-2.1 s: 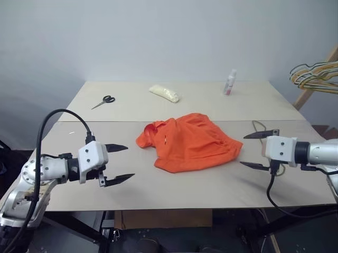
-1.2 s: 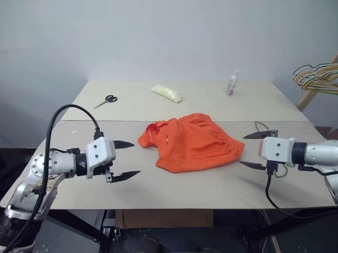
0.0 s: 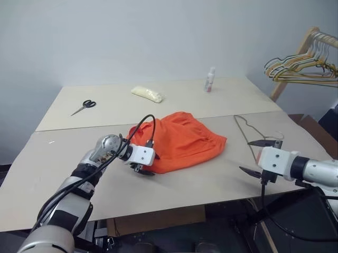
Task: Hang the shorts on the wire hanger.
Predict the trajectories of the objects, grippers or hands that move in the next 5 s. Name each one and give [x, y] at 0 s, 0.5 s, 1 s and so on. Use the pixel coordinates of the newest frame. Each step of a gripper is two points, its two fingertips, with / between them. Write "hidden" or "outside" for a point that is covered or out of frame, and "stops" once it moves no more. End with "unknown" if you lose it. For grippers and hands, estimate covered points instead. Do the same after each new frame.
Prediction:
orange shorts: [177, 143] [176, 143] [167, 146] [158, 155] [159, 156] [159, 157] [160, 157] [160, 90] [160, 74] [160, 122] [160, 161]
green wire hanger: [256, 138] [255, 139] [254, 139] [260, 141] [263, 142] [264, 142] [266, 143] [261, 140] [257, 137] stops
left gripper: [160, 159]/[155, 174] [153, 164]/[153, 167] [135, 165]/[135, 167] [115, 174]/[114, 178] [115, 178]/[114, 181] [115, 179]/[114, 183] [119, 174]/[118, 177] [103, 69]/[103, 73] [97, 52]/[98, 58] [110, 135]/[109, 143] [123, 192]/[122, 207]
right gripper: [247, 143]/[239, 167] [247, 141]/[239, 164] [237, 139]/[232, 161] [204, 151]/[205, 171] [200, 158]/[204, 173] [201, 166]/[205, 173] [202, 158]/[203, 161] [225, 70]/[224, 73] [233, 54]/[233, 59] [220, 116]/[222, 123] [217, 160]/[217, 169]

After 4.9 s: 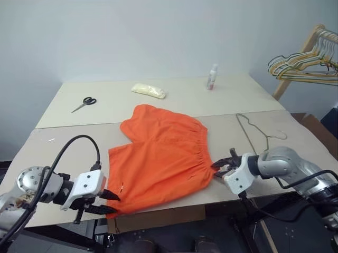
green wire hanger: [258, 137] [258, 137] [257, 137] [253, 135] [252, 136] [247, 136] [241, 106] [198, 63] [178, 82] [177, 84] [171, 93]
left gripper: [120, 200]/[118, 211] [134, 161]/[135, 187] [148, 150]/[151, 179] [157, 153]/[158, 183] [158, 152]/[160, 183] [161, 146]/[164, 176] [161, 122]/[173, 138] [171, 91]/[173, 91] [162, 74]/[164, 75] [155, 80]/[156, 82] [157, 85]/[158, 87]
right gripper: [210, 166]/[213, 174] [242, 134]/[231, 148] [248, 146]/[241, 147] [250, 156]/[241, 158] [249, 156]/[247, 158] [252, 157]/[250, 158] [244, 136]/[242, 138] [215, 120]/[214, 122] [201, 129]/[199, 131] [201, 131]/[199, 133] [220, 118]/[204, 139]

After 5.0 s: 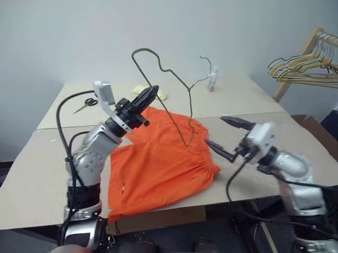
green wire hanger: [171, 93] [151, 75] [158, 76] [154, 76] [163, 72] [220, 115] [244, 146] [248, 168] [239, 162] [229, 157] [222, 150]
left gripper: [157, 85]/[158, 87] [124, 73]/[126, 75] [132, 74]/[133, 76] [128, 72]/[130, 74] [152, 97]/[155, 104] [152, 134]/[157, 154] [157, 151]/[159, 176] [161, 158]/[161, 185] [161, 161]/[161, 188] [161, 163]/[161, 190] [163, 163]/[163, 191]
right gripper: [220, 118]/[204, 139] [208, 138]/[210, 152] [182, 134]/[183, 150] [179, 145]/[178, 148] [180, 140]/[180, 142] [229, 165]/[229, 167] [256, 188]/[256, 190] [267, 203]/[267, 205] [258, 197]/[259, 199] [247, 189]/[247, 191] [238, 182]/[238, 184]

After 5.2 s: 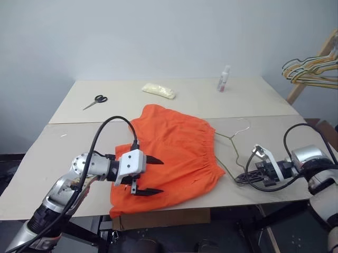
orange shorts: [165, 161] [168, 157] [166, 158] [158, 164] [153, 168] [151, 169] [151, 169] [148, 168] [146, 167] [145, 167] [160, 168]
green wire hanger: [219, 147] [216, 129] [206, 125] [189, 133] [179, 136] [174, 135] [172, 135] [169, 130] [167, 124] [166, 121] [162, 127]
left gripper: [164, 163]/[164, 191] [164, 157]/[165, 185] [162, 127]/[165, 154] [158, 101]/[161, 126] [157, 118]/[155, 136] [153, 128]/[153, 137] [149, 130]/[151, 135] [145, 125]/[147, 130] [142, 120]/[144, 125] [140, 118]/[143, 124] [133, 121]/[135, 127]
right gripper: [234, 179]/[235, 181] [232, 163]/[233, 165] [229, 155]/[230, 157] [221, 151]/[221, 153] [215, 150]/[215, 152] [213, 149]/[213, 151] [212, 142]/[211, 152] [219, 146]/[213, 159] [207, 154]/[196, 162] [195, 155]/[192, 158] [211, 148]/[210, 150]

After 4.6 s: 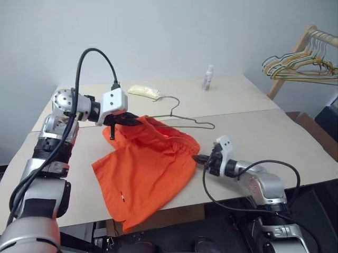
orange shorts: [145, 167] [164, 169] [169, 165] [173, 161] [178, 156] [179, 159] [181, 161] [183, 162] [185, 164] [226, 154] [273, 142]
green wire hanger: [165, 121] [161, 129] [164, 126] [167, 124] [170, 122] [172, 124] [174, 126] [178, 126] [184, 125] [237, 113] [294, 104]
left gripper: [140, 118]/[143, 123] [132, 122]/[134, 128] [134, 120]/[136, 126] [136, 118]/[138, 124] [139, 115]/[140, 121] [143, 117]/[143, 122] [147, 118]/[147, 124] [146, 115]/[147, 126] [144, 109]/[146, 126] [154, 92]/[161, 117] [170, 85]/[181, 112]
right gripper: [194, 155]/[192, 158] [215, 147]/[215, 149] [218, 137]/[218, 140] [220, 128]/[220, 130] [219, 118]/[219, 122] [212, 119]/[210, 130] [204, 121]/[202, 138] [209, 126]/[205, 138] [215, 131]/[209, 135] outside outside

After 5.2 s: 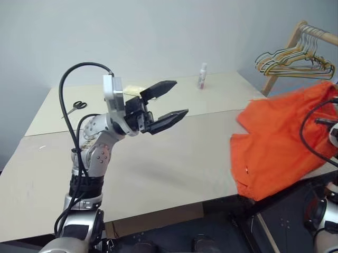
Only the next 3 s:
orange shorts: [292, 138] [303, 143] [306, 147] [309, 150] stops
left gripper: [177, 82]/[189, 110] [179, 85]/[190, 113] [182, 88]/[193, 116] [184, 91]/[195, 119] [184, 92]/[196, 120] [184, 92]/[195, 121] [183, 95]/[193, 124]

